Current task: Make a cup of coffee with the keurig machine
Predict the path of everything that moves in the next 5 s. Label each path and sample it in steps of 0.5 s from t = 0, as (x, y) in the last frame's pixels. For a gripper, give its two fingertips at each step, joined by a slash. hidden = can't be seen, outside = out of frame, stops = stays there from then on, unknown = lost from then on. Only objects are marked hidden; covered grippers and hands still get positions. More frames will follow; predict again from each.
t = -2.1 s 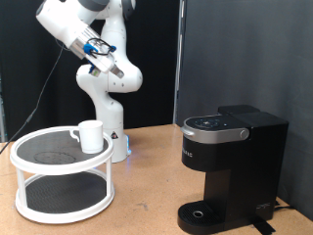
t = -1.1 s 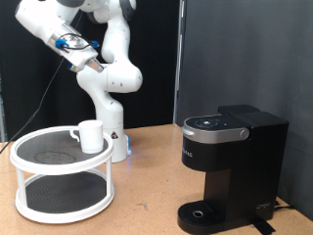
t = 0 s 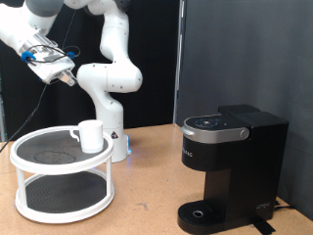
white mug: (90, 137) (90, 137) (90, 137) (90, 137) (90, 137) (91, 135) (92, 132) (95, 123) (98, 111) (107, 111) (123, 118)
gripper: (75, 84)/(75, 84) (76, 99)/(72, 103) (79, 110)/(73, 118) (81, 117)/(75, 126) (81, 121)/(76, 129) (81, 123)/(77, 130) (79, 127)/(79, 127) (80, 124)/(80, 124) (83, 107)/(83, 107) (88, 107)/(88, 107) (107, 112)/(107, 112)

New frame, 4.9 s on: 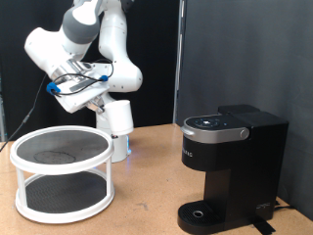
white mug: (118, 117) (134, 125) (141, 137) (142, 161) (153, 175) (174, 182) (192, 185) (197, 189) (198, 193) (199, 198) (199, 199)
gripper: (103, 112)/(103, 112) (125, 115)/(125, 115) (127, 127)/(127, 127) (128, 150)/(128, 150) (137, 165)/(137, 165) (159, 172)/(159, 172) (177, 174)/(177, 174) (182, 177)/(182, 178) (184, 182)/(184, 182) (185, 180)/(183, 188) (175, 169)/(173, 184)

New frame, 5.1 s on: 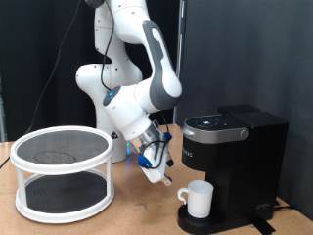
gripper: (172, 167)/(171, 181) (165, 159)/(162, 173) (174, 141)/(172, 153) (178, 118)/(177, 129) (182, 93)/(182, 101) (184, 73)/(184, 80) (186, 68)/(187, 71) (182, 70)/(188, 69) (188, 69)/(198, 68) (197, 73)/(211, 74) (199, 83)/(215, 87)

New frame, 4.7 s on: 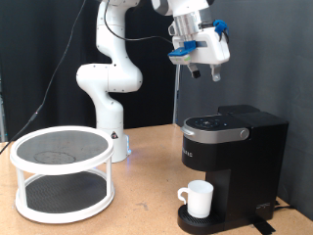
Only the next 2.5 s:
gripper: (199, 77)/(214, 80) (199, 87)/(214, 91) (200, 98)/(208, 101) (204, 108)/(204, 108) (205, 116)/(205, 116) (206, 122)/(206, 122)

